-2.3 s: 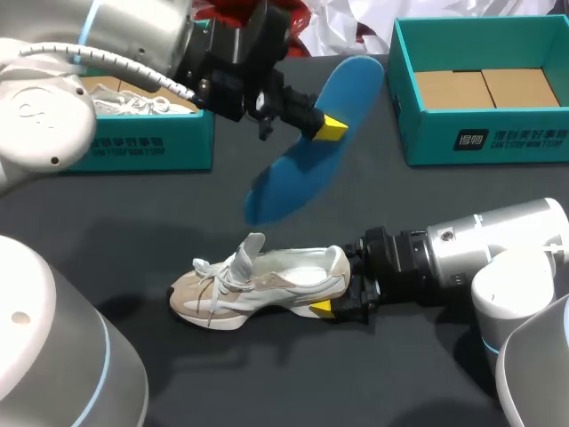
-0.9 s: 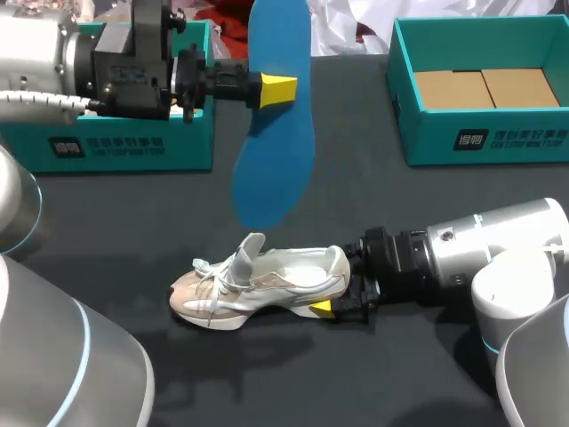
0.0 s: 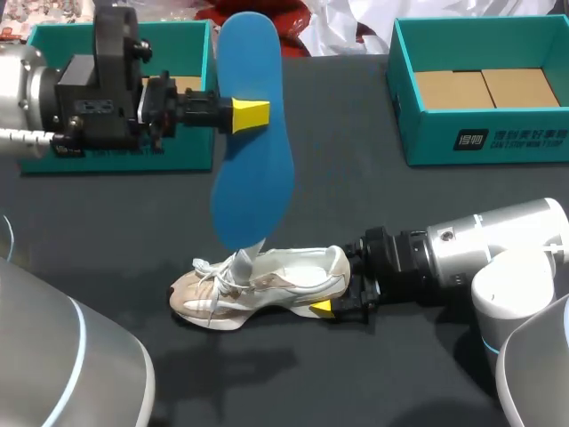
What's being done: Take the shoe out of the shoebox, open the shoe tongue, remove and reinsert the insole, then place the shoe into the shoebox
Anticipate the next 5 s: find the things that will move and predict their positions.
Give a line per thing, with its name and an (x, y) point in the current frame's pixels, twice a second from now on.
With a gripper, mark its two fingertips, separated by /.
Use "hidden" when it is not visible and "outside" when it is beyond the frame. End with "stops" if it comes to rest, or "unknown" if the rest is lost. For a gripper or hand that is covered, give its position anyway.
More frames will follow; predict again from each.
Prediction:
robot's right gripper: (311, 308)/(309, 270) (311, 308)/(309, 270) (312, 311)/(310, 271) (319, 313)/(317, 273) (329, 309)/(328, 270) (338, 304)/(340, 266) (343, 294)/(351, 257) (334, 283)/(350, 252) (324, 287)/(341, 253) (324, 286)/(334, 246) (327, 280)/(330, 237)

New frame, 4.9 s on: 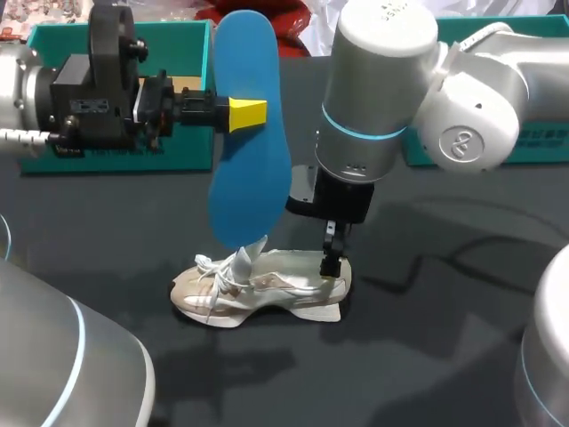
white and beige sneaker: (261, 287) (261, 287) (261, 287) (261, 287) (261, 287) (261, 286) (261, 286) (261, 285) (266, 281) (270, 278) (273, 276)
robot's right gripper: (326, 280)/(330, 238) (322, 272)/(323, 230) (308, 267)/(308, 226) (296, 268)/(293, 226) (289, 269)/(285, 229) (284, 277)/(280, 240) (282, 271)/(280, 254) (282, 267)/(282, 265) (282, 264)/(282, 263) (293, 269)/(294, 268) (288, 263)/(289, 262)

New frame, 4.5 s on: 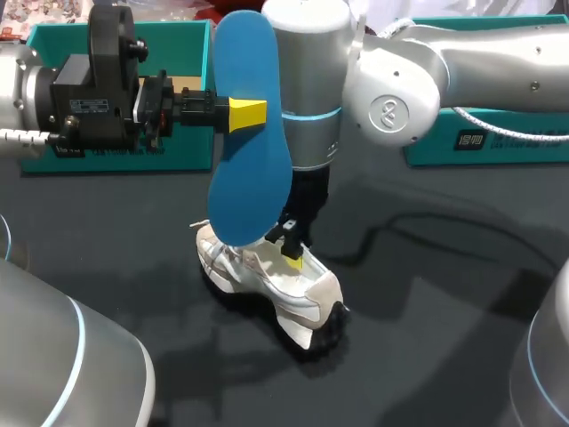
white and beige sneaker: (270, 278) (273, 276) (276, 275) (278, 273) (291, 278) (296, 285) (298, 291) stops
blue and black insole: (250, 133) (250, 133) (250, 133) (250, 133) (250, 133) (250, 133) (250, 133) (250, 133) (250, 133) (250, 134) (241, 115)
robot's right gripper: (293, 269)/(294, 268) (288, 263)/(289, 262) (289, 270)/(291, 269) (298, 267)/(300, 266) (310, 274)/(313, 274) (313, 284)/(315, 284) (315, 293)/(317, 293) (306, 296)/(322, 295) (290, 279)/(340, 286) (300, 263)/(346, 276) (333, 239)/(372, 261)

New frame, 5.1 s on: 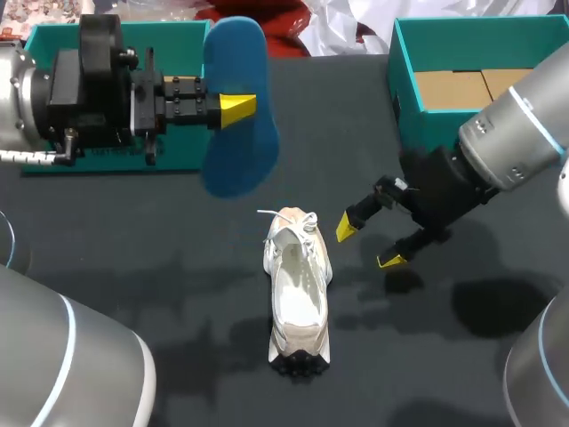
blue and black insole: (239, 110) (244, 107) (255, 128) (261, 149) (263, 151) (273, 155) (287, 161) (300, 163) (305, 158) (309, 155) (314, 160)
robot's left gripper: (255, 100)/(255, 103) (262, 104)/(263, 107) (268, 138)/(269, 141) (278, 158)/(278, 161) (283, 170)/(283, 172) (294, 183)/(294, 184) (309, 186)/(308, 188) (319, 183)/(318, 184) (326, 181)/(325, 183) (329, 181)/(329, 183) (312, 159)/(306, 180)
robot's right gripper: (337, 239)/(375, 262) (351, 195)/(379, 229) (359, 187)/(381, 224) (362, 163)/(379, 203) (363, 152)/(373, 195) (344, 146)/(355, 181) (334, 143)/(345, 175) (316, 143)/(326, 174) (308, 149)/(312, 161) (308, 152)/(309, 154) (314, 157)/(314, 159)

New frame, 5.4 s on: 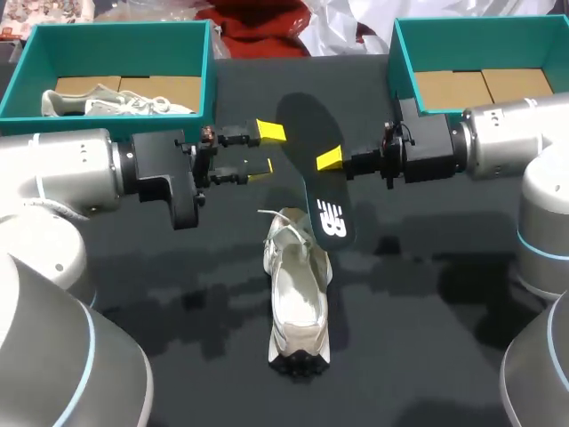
robot's left gripper: (282, 137)/(271, 167) (267, 129)/(251, 161) (275, 105)/(241, 134) (315, 61)/(271, 95) (349, 59)/(292, 83) (363, 75)/(300, 83) (367, 81)/(304, 83) (332, 94)/(270, 107) (302, 91)/(246, 118) (281, 91)/(233, 128) (261, 89)/(228, 134)

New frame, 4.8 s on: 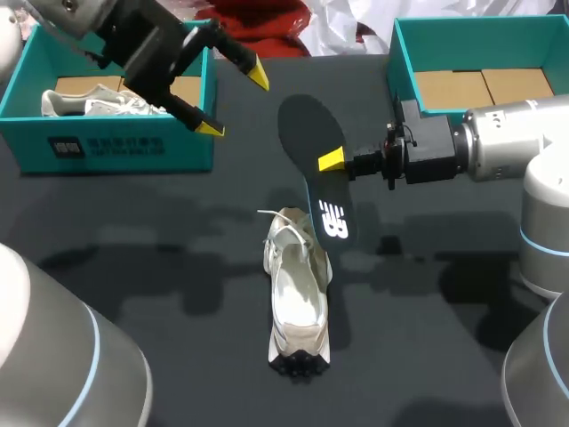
blue and black insole: (319, 168) (319, 168) (319, 168) (319, 167) (315, 169) (310, 172) (307, 175) (306, 175) (291, 187) (279, 202) (276, 201)
robot's left gripper: (264, 90)/(225, 131) (267, 106)/(238, 147) (268, 136)/(248, 177) (275, 141)/(267, 183) (296, 137)/(291, 177) (306, 150)/(303, 168) (309, 153)/(308, 163) (311, 158)/(310, 160) (290, 166)/(290, 168) (278, 181)/(277, 184) (286, 191)/(286, 194)
robot's right gripper: (318, 166)/(319, 168) (318, 166)/(319, 168) (318, 166)/(319, 168) (318, 166)/(319, 168) (312, 170)/(312, 172) (308, 171)/(308, 173) (305, 170)/(306, 173) (306, 171)/(307, 176) (331, 162)/(333, 190) (345, 183)/(352, 197) (358, 207)/(365, 209)

